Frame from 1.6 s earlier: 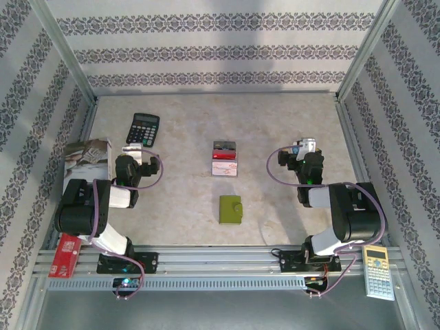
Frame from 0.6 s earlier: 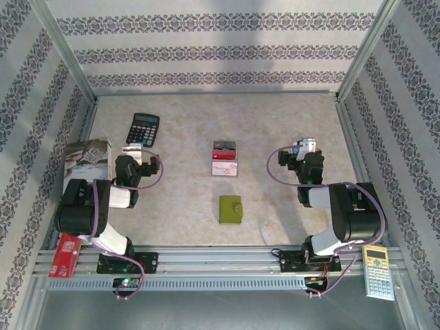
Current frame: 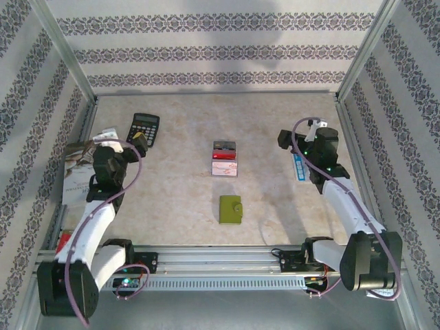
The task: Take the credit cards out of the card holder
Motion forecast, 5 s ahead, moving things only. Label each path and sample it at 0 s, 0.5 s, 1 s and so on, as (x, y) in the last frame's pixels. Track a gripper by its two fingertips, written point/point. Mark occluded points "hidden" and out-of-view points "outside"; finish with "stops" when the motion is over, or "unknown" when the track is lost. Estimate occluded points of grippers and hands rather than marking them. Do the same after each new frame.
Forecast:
green card holder: (230, 210) (230, 210) (230, 210) (231, 210) (233, 210) (233, 210) (232, 207) (235, 197) (236, 182) (228, 166) (221, 169)
robot's left gripper: (114, 139)/(139, 134) (143, 172)/(157, 160) (179, 193)/(191, 183) (208, 206)/(218, 200) (223, 208)/(229, 204) (224, 208)/(229, 204) (223, 207)/(229, 203) (203, 189)/(210, 183) (197, 175)/(209, 169) (209, 165)/(216, 164) (212, 166)/(216, 166)
robot's right gripper: (283, 132)/(304, 137) (256, 174)/(271, 182) (240, 207)/(253, 213) (234, 206)/(244, 210) (234, 209)/(243, 213) (237, 211)/(241, 213) (238, 209)/(239, 210) (243, 199)/(244, 199) (248, 181)/(248, 181) (238, 169)/(238, 169) (232, 171)/(232, 171)

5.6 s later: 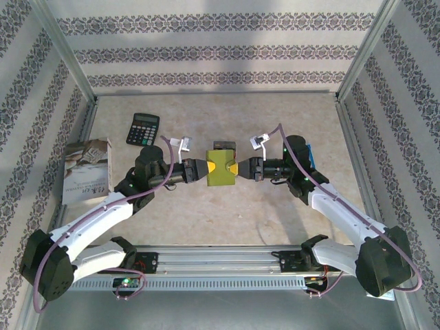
green card holder: (221, 168) (204, 166) (198, 167) (200, 168) (201, 169) (200, 169) (200, 169) (200, 170) (202, 171) (205, 171) (210, 169)
robot's left gripper: (213, 165)/(214, 165) (197, 164)/(198, 164) (193, 165)/(195, 165) (195, 166)/(197, 166) (196, 167)/(198, 166) (196, 167)/(198, 167) (196, 167)/(198, 167) (196, 167)/(197, 167) (197, 169)/(199, 168) (199, 168)/(201, 168) (201, 167)/(203, 167)
robot's right gripper: (231, 170)/(231, 169) (237, 161)/(243, 161) (225, 166)/(235, 166) (207, 171)/(216, 170) (202, 169)/(210, 168) (203, 168)/(208, 168) (205, 168)/(208, 168) (207, 168)/(207, 168) (218, 168)/(219, 168) (227, 166)/(234, 166) (234, 167)/(244, 164)

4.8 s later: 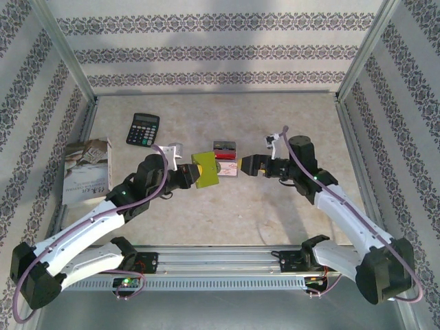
green card holder: (206, 170) (216, 168) (219, 169) (219, 168) (218, 170) (217, 171) (230, 186) (211, 196) (199, 197) (207, 199) (219, 203)
robot's left gripper: (199, 168)/(200, 168) (208, 166)/(209, 166) (211, 166)/(212, 166) (212, 165)/(212, 165) (213, 166)/(214, 166) (199, 166)/(207, 166) (185, 175)/(196, 172) (176, 181)/(188, 174) (170, 183)/(182, 175) (174, 189)/(184, 182) (184, 201)/(192, 196)
robot's right gripper: (238, 164)/(250, 163) (228, 170)/(235, 168) (229, 168)/(235, 166) (233, 165)/(237, 164) (231, 168)/(233, 167) (233, 171)/(233, 171) (231, 182)/(231, 182) (217, 191)/(217, 191) (205, 194)/(205, 194) (232, 197)/(232, 197) (244, 202)/(244, 202)

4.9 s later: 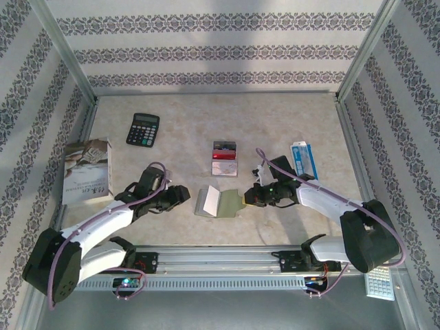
robot's left gripper: (183, 199)/(190, 195) (193, 202)/(201, 198) (203, 199)/(210, 197) (210, 198)/(216, 196) (224, 193)/(230, 191) (232, 199)/(238, 196) (235, 198)/(240, 196) (235, 197)/(238, 196) (235, 197)/(239, 195) (224, 184)/(232, 181) (195, 199)/(209, 194)
robot's right gripper: (242, 202)/(242, 202) (247, 203)/(247, 203) (248, 204)/(248, 204) (248, 204)/(248, 204) (246, 204)/(249, 205) (248, 194)/(257, 196) (243, 194)/(243, 194) (238, 207)/(238, 207) stops

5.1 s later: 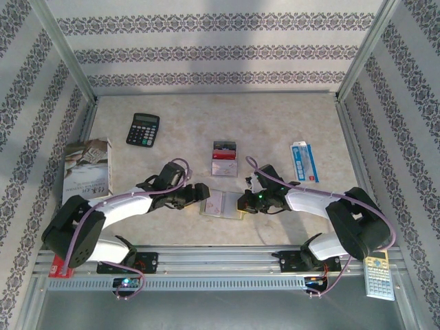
green card holder: (223, 204) (223, 204) (224, 204) (224, 204) (228, 202) (228, 179) (230, 173) stops
white and pink floral card: (214, 203) (214, 203) (216, 202) (216, 202) (218, 201) (219, 179) (221, 173) stops
robot's left gripper: (196, 200)/(210, 194) (205, 199)/(213, 196) (208, 197)/(214, 194) (210, 198)/(214, 196) (214, 194)/(215, 194) (212, 175)/(213, 175) (214, 169)/(215, 169) stops
robot's right gripper: (236, 208)/(236, 208) (236, 208)/(236, 208) (235, 208)/(236, 208) (235, 208)/(235, 208) (236, 197)/(238, 198) (236, 177)/(238, 177) (233, 176)/(234, 176) (233, 175)/(234, 176) (230, 174)/(231, 175) stops

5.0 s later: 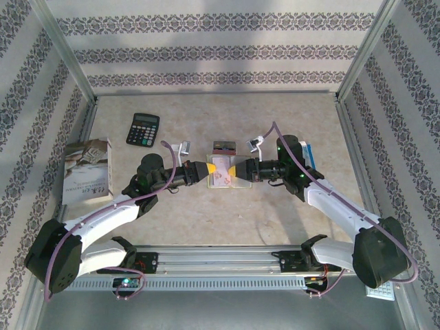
white and pink floral card: (221, 172) (221, 172) (224, 172) (226, 172) (228, 173) stops
robot's right gripper: (228, 173)/(229, 173) (230, 173)/(230, 173) (233, 173)/(233, 173) (236, 173)/(236, 173) (236, 173)/(237, 173) (234, 174)/(235, 174) (235, 172)/(237, 173) (236, 172)/(237, 172) (239, 171)/(242, 172) (239, 173)/(242, 174) (237, 174)/(240, 176)

